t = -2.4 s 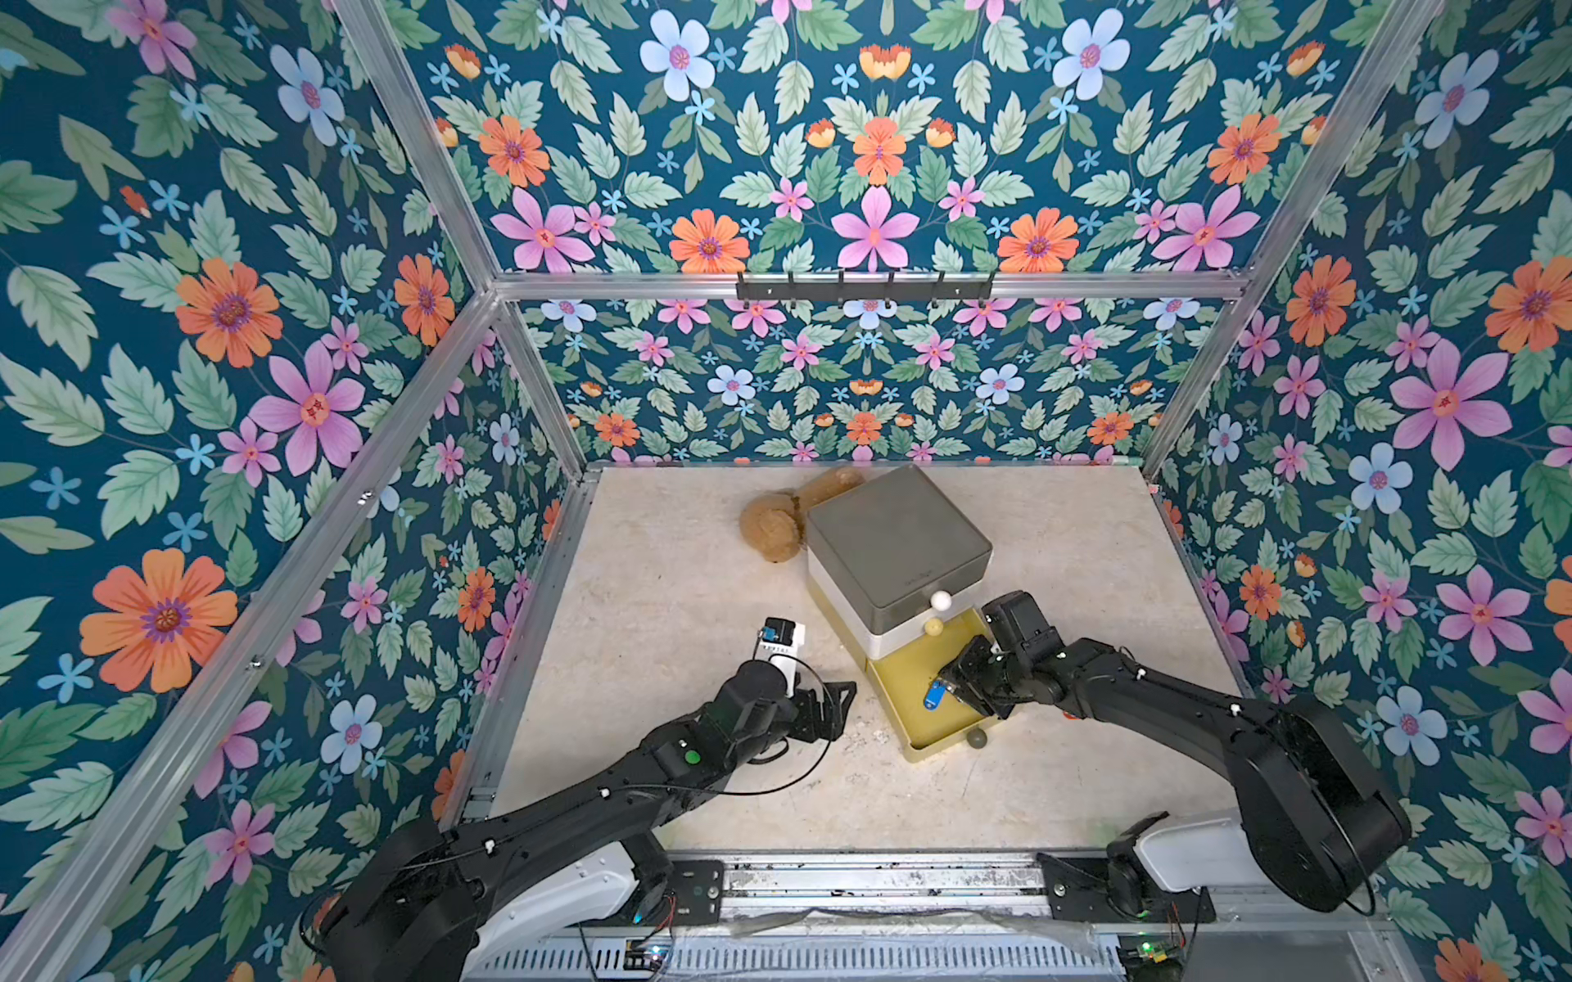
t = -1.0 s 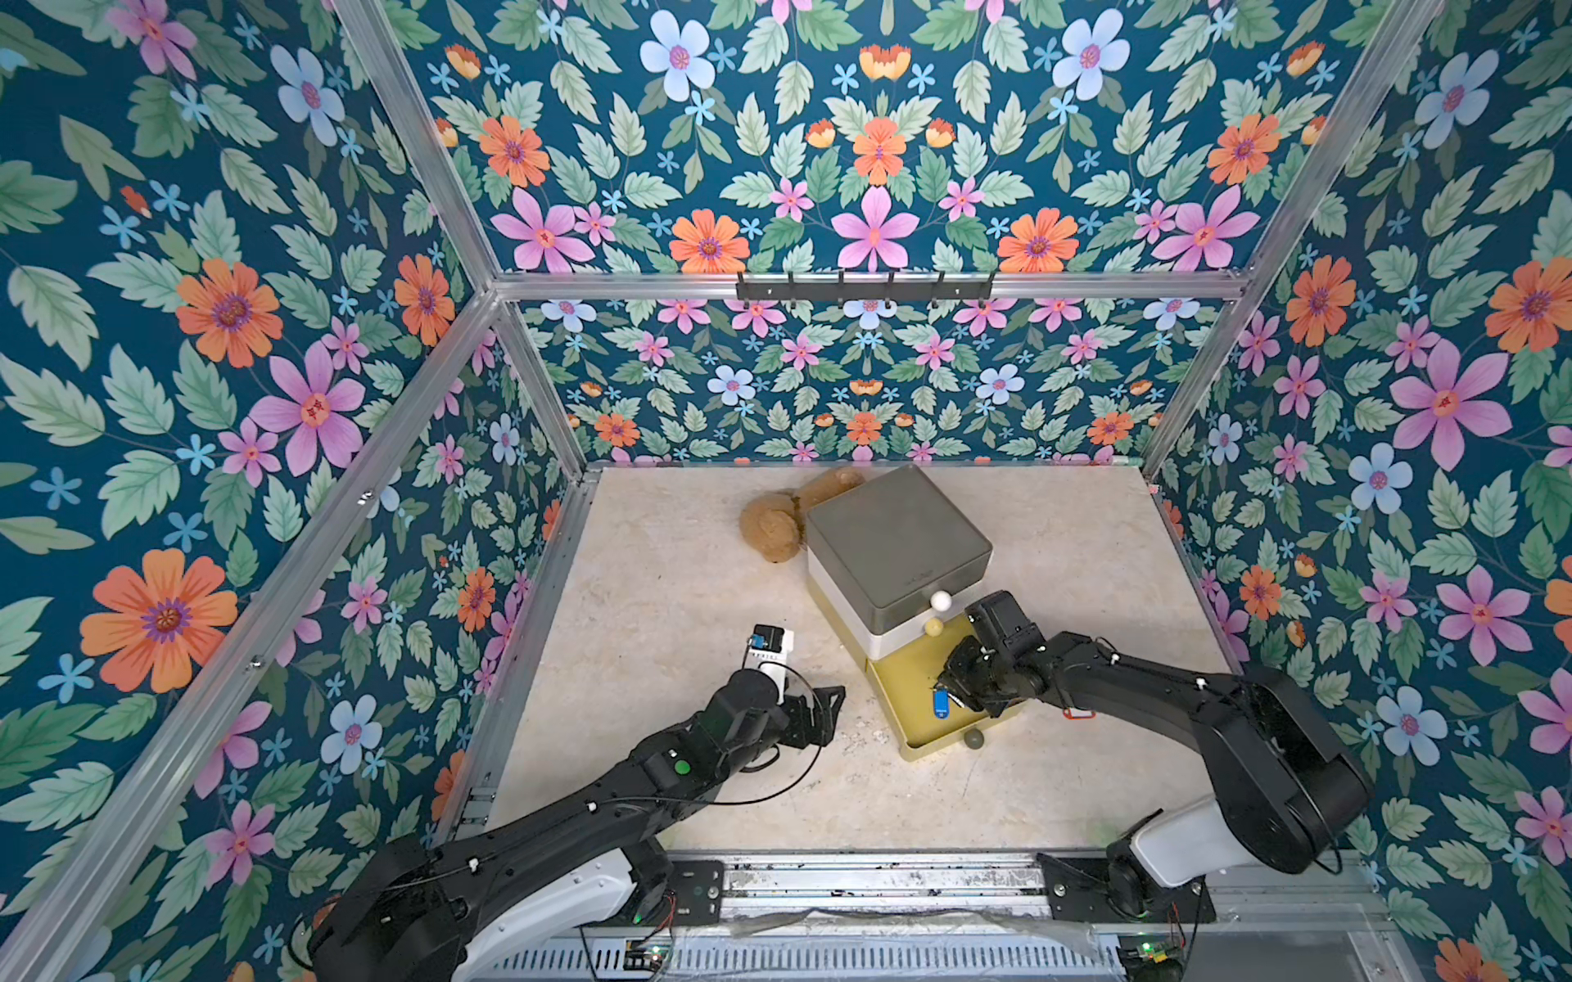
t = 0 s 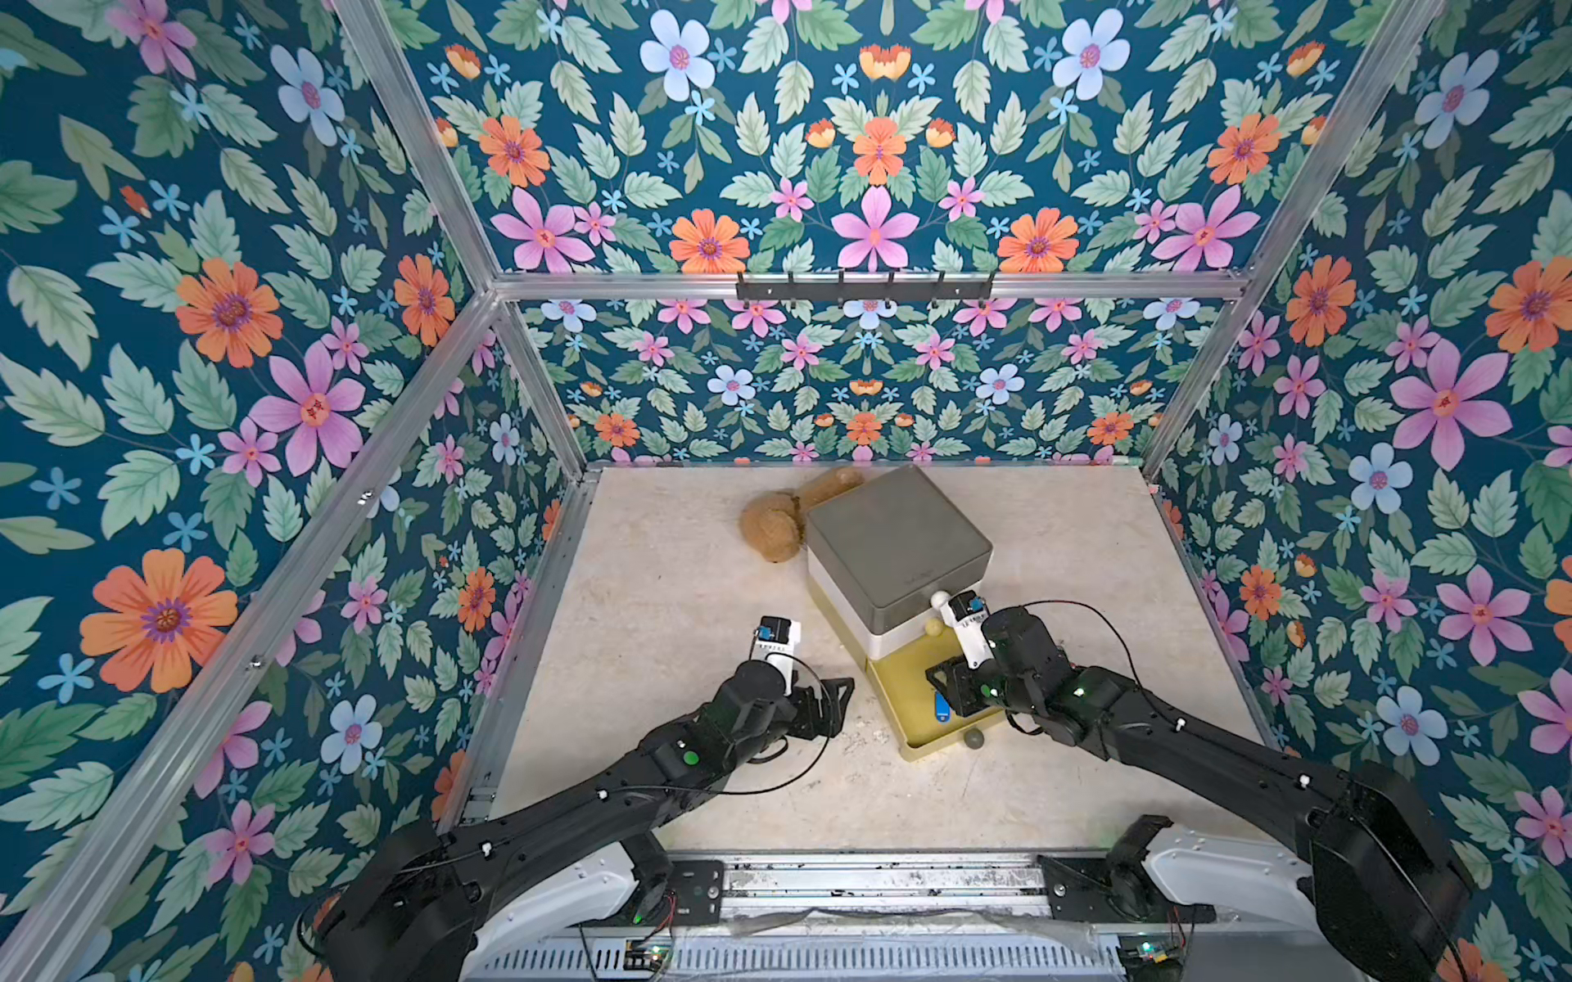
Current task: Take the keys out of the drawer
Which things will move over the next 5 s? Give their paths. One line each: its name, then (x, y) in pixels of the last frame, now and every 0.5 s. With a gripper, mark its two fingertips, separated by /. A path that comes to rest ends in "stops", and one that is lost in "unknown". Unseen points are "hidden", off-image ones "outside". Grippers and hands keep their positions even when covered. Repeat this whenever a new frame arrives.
key with blue and white tag: (948, 705) (948, 707) (946, 709) (946, 709) (944, 709) (942, 706) (945, 699) hidden hidden hidden (1041, 628)
right gripper: (941, 695)/(926, 673) (943, 705)/(926, 682) (947, 713)/(930, 693) (948, 716)/(933, 698) (944, 715)/(933, 702) (942, 711)/(933, 702) (944, 701)/(938, 693) (947, 677)/(942, 670) (967, 660)/(963, 652) (998, 651)/(997, 642) (1029, 642)/(1031, 632)

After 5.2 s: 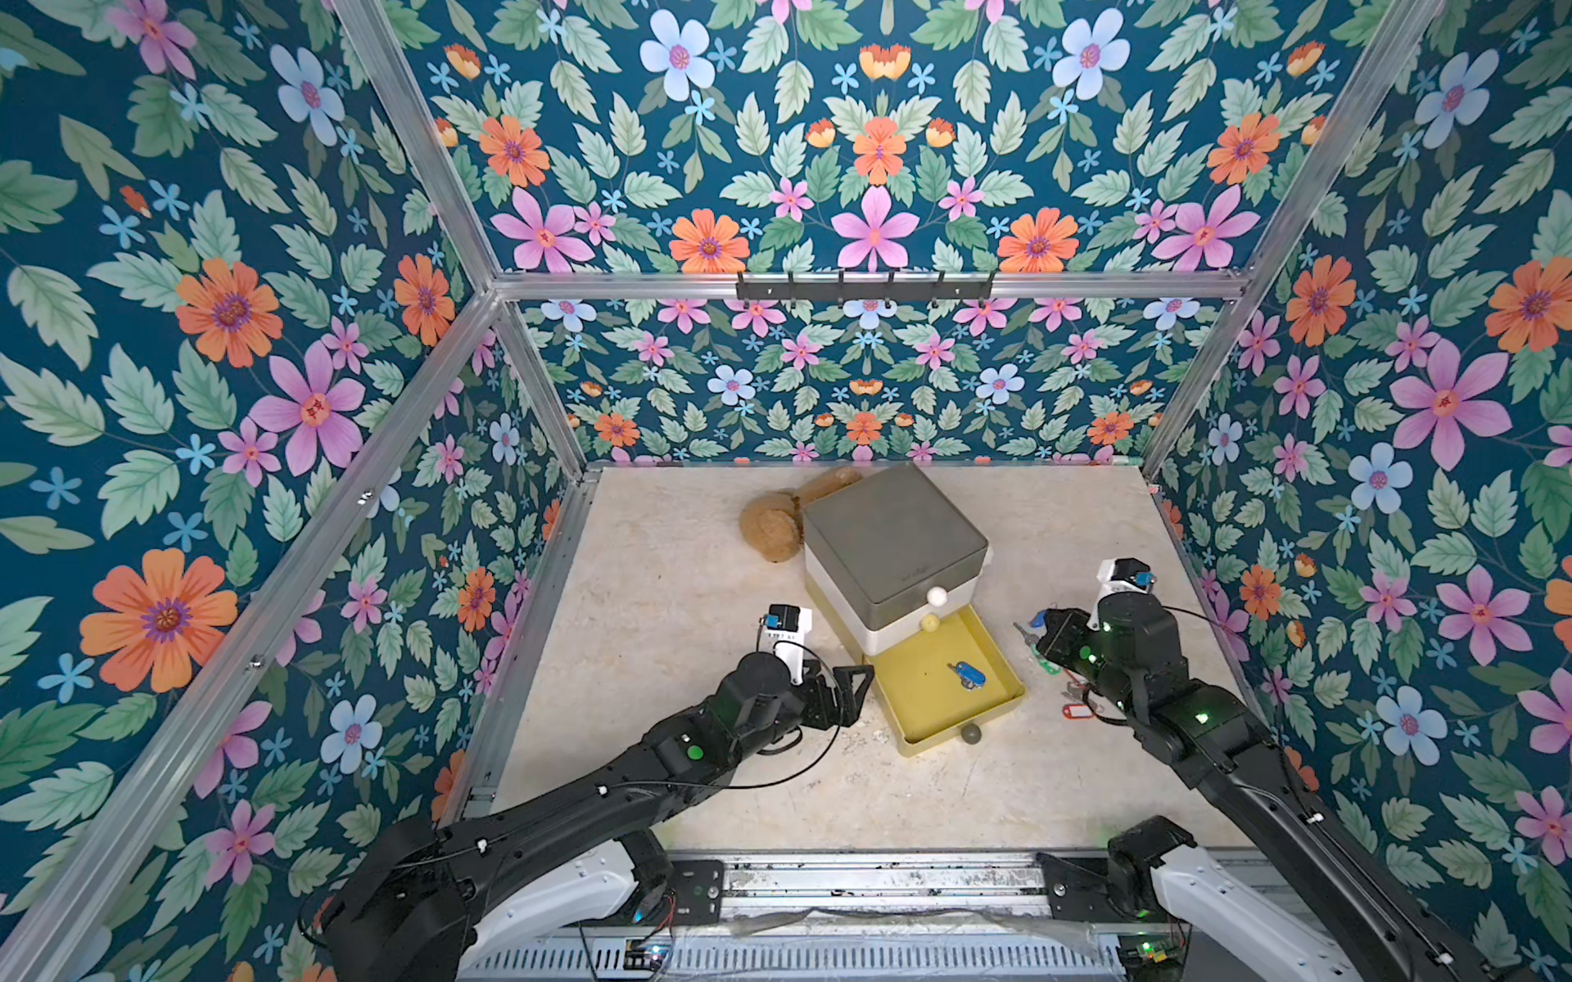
key with blue and white tag: (1041, 628) (1048, 690) (1053, 732) (1052, 747) stops
left gripper: (872, 665)/(875, 673) (870, 671)/(873, 678) (868, 673)/(870, 680) (867, 673)/(869, 680) (865, 673)/(868, 680) (861, 671)/(864, 678) (858, 672)/(860, 680) (847, 676)/(850, 684) stops
right gripper: (1041, 638)/(1044, 628) (1052, 691)/(1054, 683) (1052, 728)/(1054, 719) (1044, 743)/(1042, 726) (1041, 708)/(1035, 689) (992, 672)/(985, 659) (980, 679)/(975, 662) (965, 674)/(958, 655) (953, 669)/(943, 649) stops

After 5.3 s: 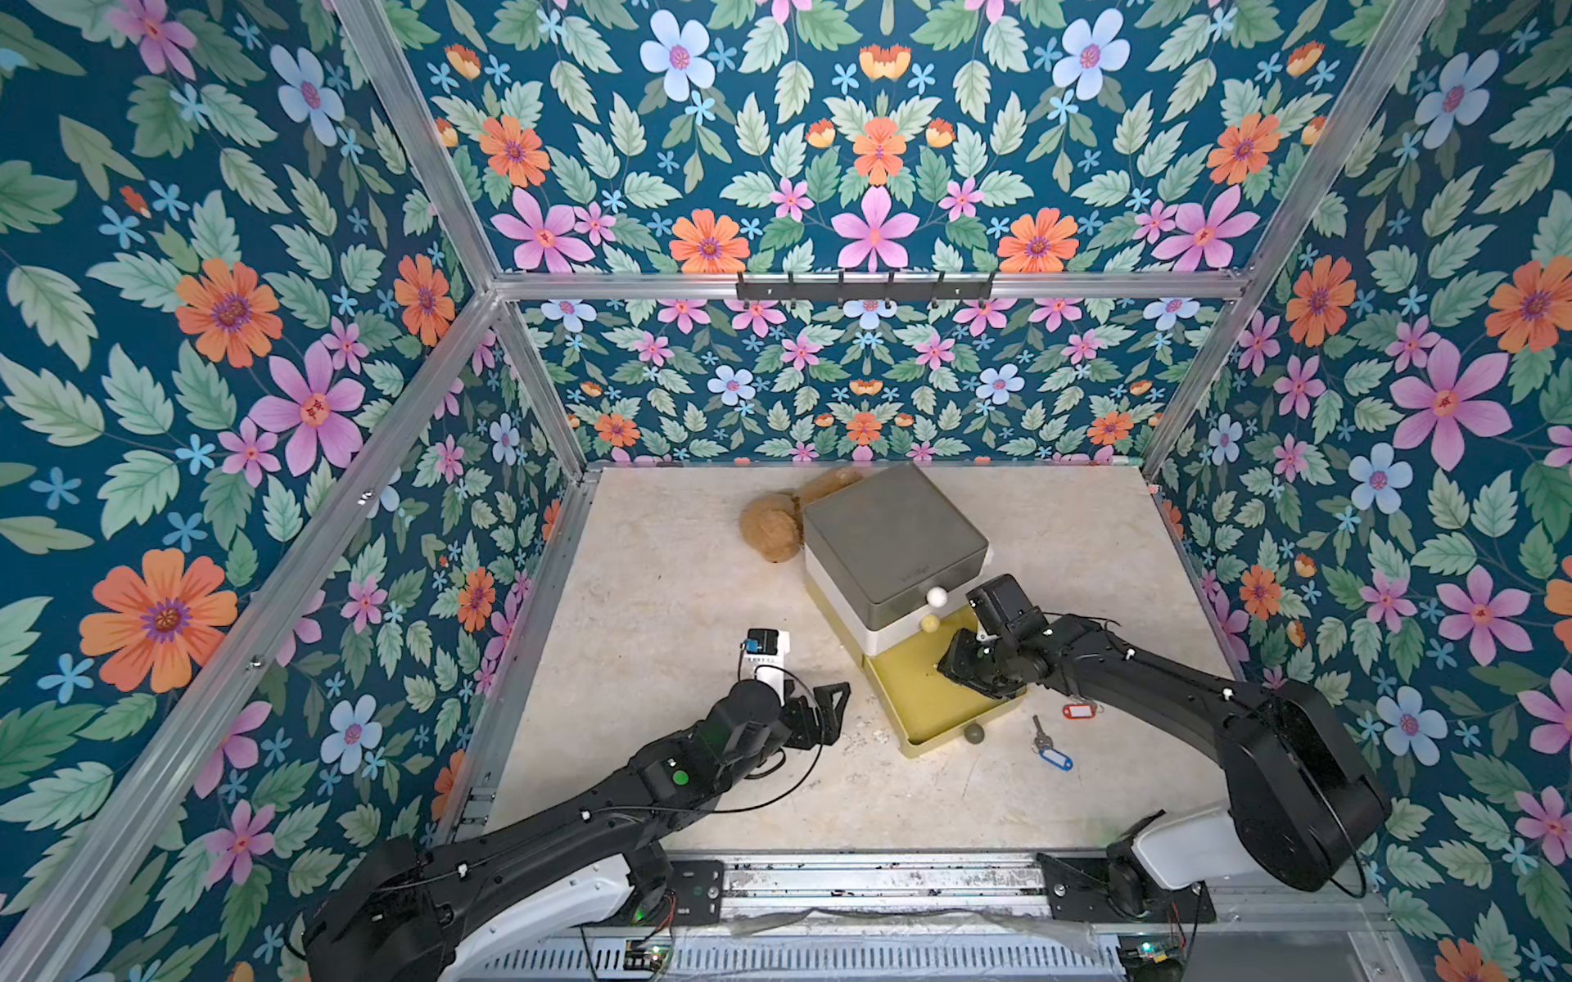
left gripper: (847, 682)/(850, 690) (850, 680)/(852, 687) (850, 680)/(852, 687) (852, 682)/(855, 690) (854, 681)/(856, 688) (862, 679)/(865, 686) (892, 686)/(895, 694) (922, 706)/(925, 713) (935, 725)/(936, 732) stops
right gripper: (951, 680)/(941, 663) (958, 685)/(948, 670) (955, 685)/(948, 675) (960, 682)/(955, 678) (969, 667)/(966, 660) (984, 655)/(983, 647) (1011, 668)/(1011, 661) (1033, 704)/(1033, 696) (1038, 738)/(1038, 731) (1034, 757)/(1034, 750) (1033, 758)/(1033, 751)

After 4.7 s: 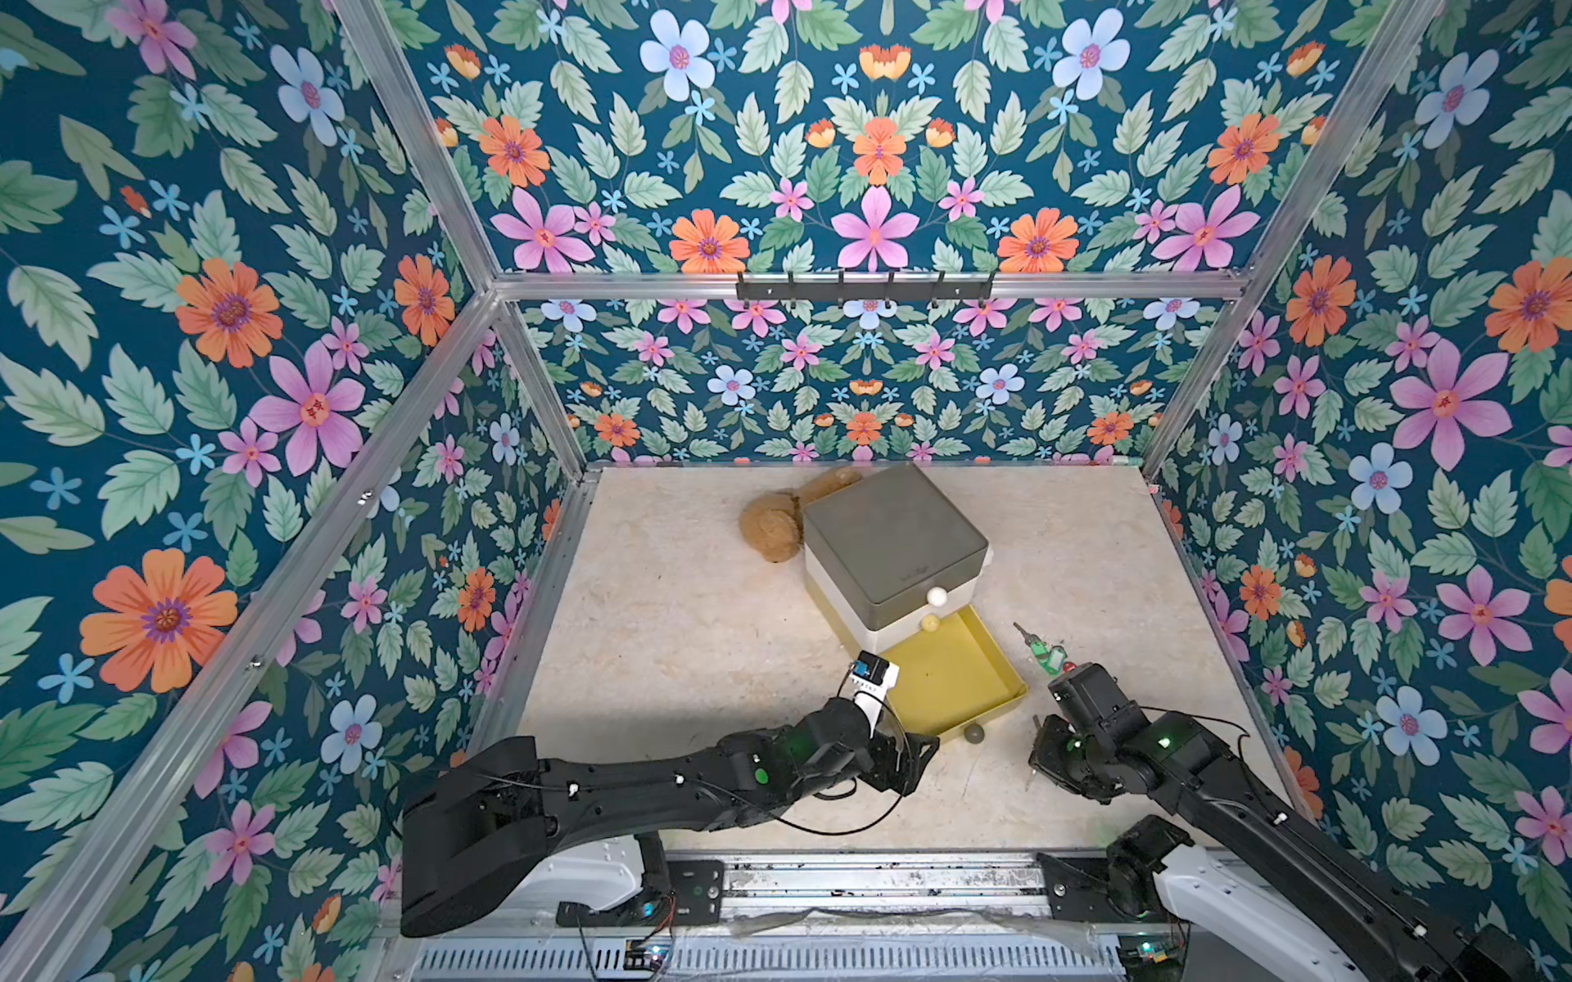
yellow drawer: (941, 680) (941, 680) (941, 680) (941, 680) (941, 680) (941, 679) (941, 676) (931, 659) (920, 638) (904, 616) (896, 606)
left gripper: (938, 734)/(938, 741) (931, 734)/(933, 741) (919, 727)/(921, 734) (912, 722)/(914, 729) (906, 716)/(908, 724) (894, 710)/(896, 717) (882, 706)/(884, 713) (868, 705)/(871, 712) (854, 705)/(857, 712) (840, 700)/(842, 707) (830, 698)/(832, 705)
right gripper: (1032, 761)/(1032, 754) (1034, 756)/(1034, 749) (1032, 751)/(1032, 744) (1030, 749)/(1029, 737) (1026, 743)/(1023, 731) (1010, 732)/(1008, 723) (993, 721)/(991, 714) (976, 702)/(974, 694) (959, 680)/(956, 673) (938, 658)/(936, 651) (930, 650)/(928, 642)

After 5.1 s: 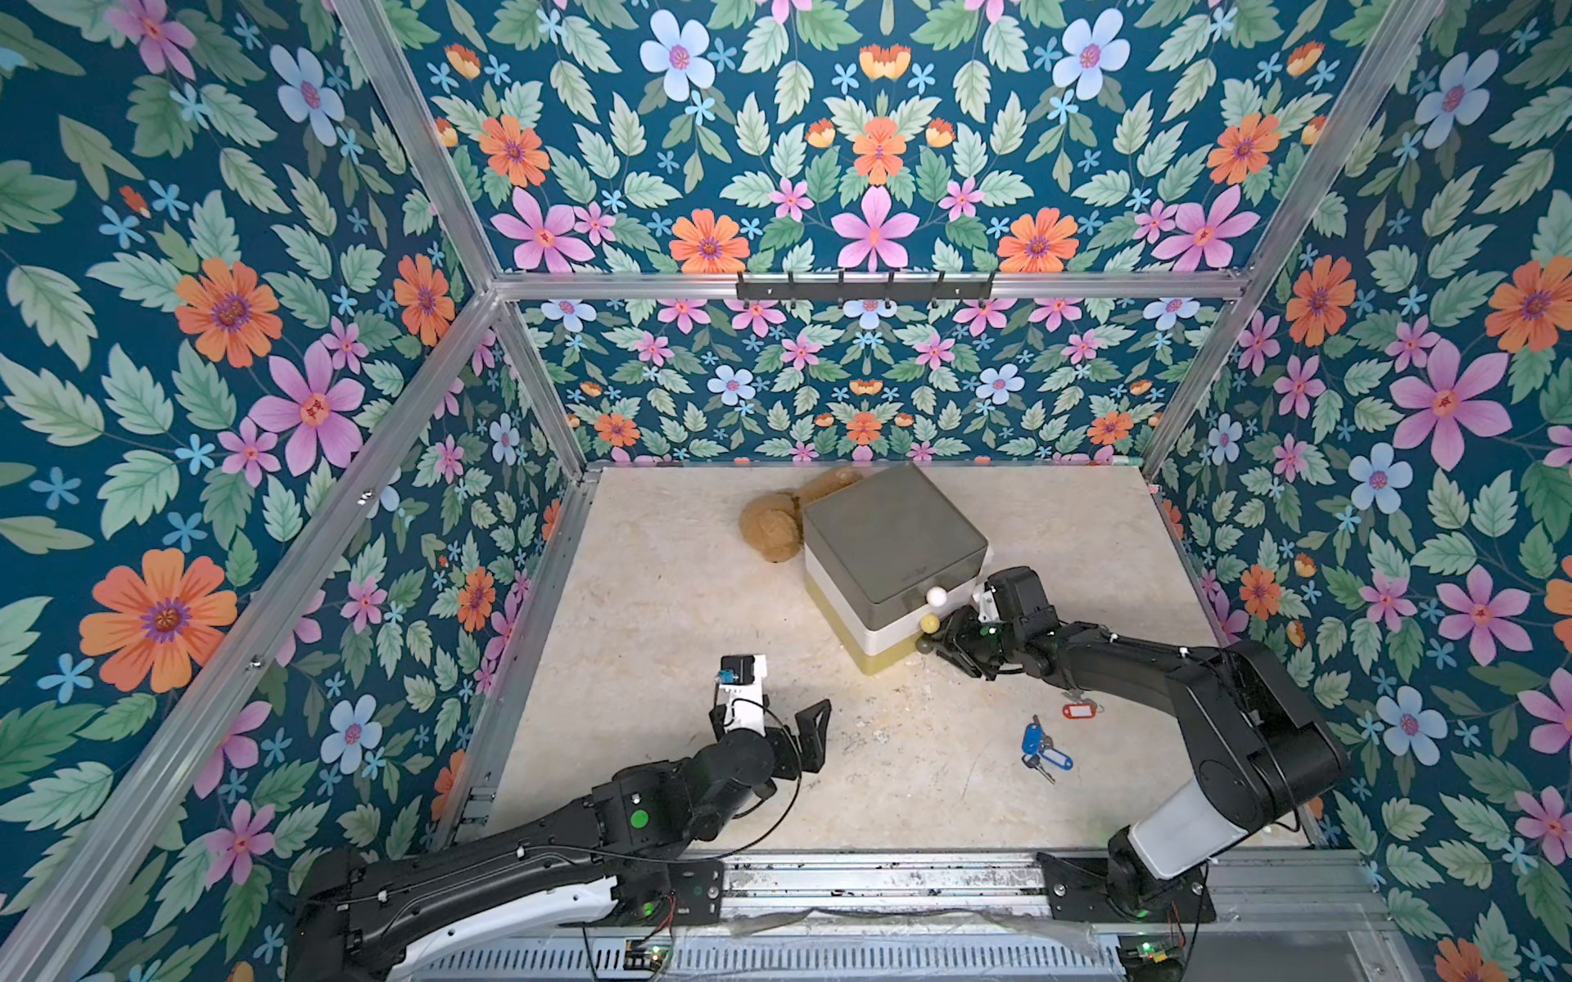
left gripper: (828, 697)/(830, 705) (820, 702)/(823, 709) (820, 702)/(823, 709) (820, 702)/(825, 709) (818, 700)/(823, 707) (807, 686)/(813, 693) (777, 655)/(784, 658) (739, 625)/(747, 627) (709, 609)/(716, 610) (695, 597)/(703, 597) (688, 587)/(695, 587)
right gripper: (928, 648)/(926, 641) (924, 648)/(921, 641) (926, 646)/(924, 639) (936, 640)/(934, 632) (964, 630)/(962, 621) (1011, 615)/(1011, 601) (1060, 602)/(1067, 580) (1085, 608)/(1099, 581) stops

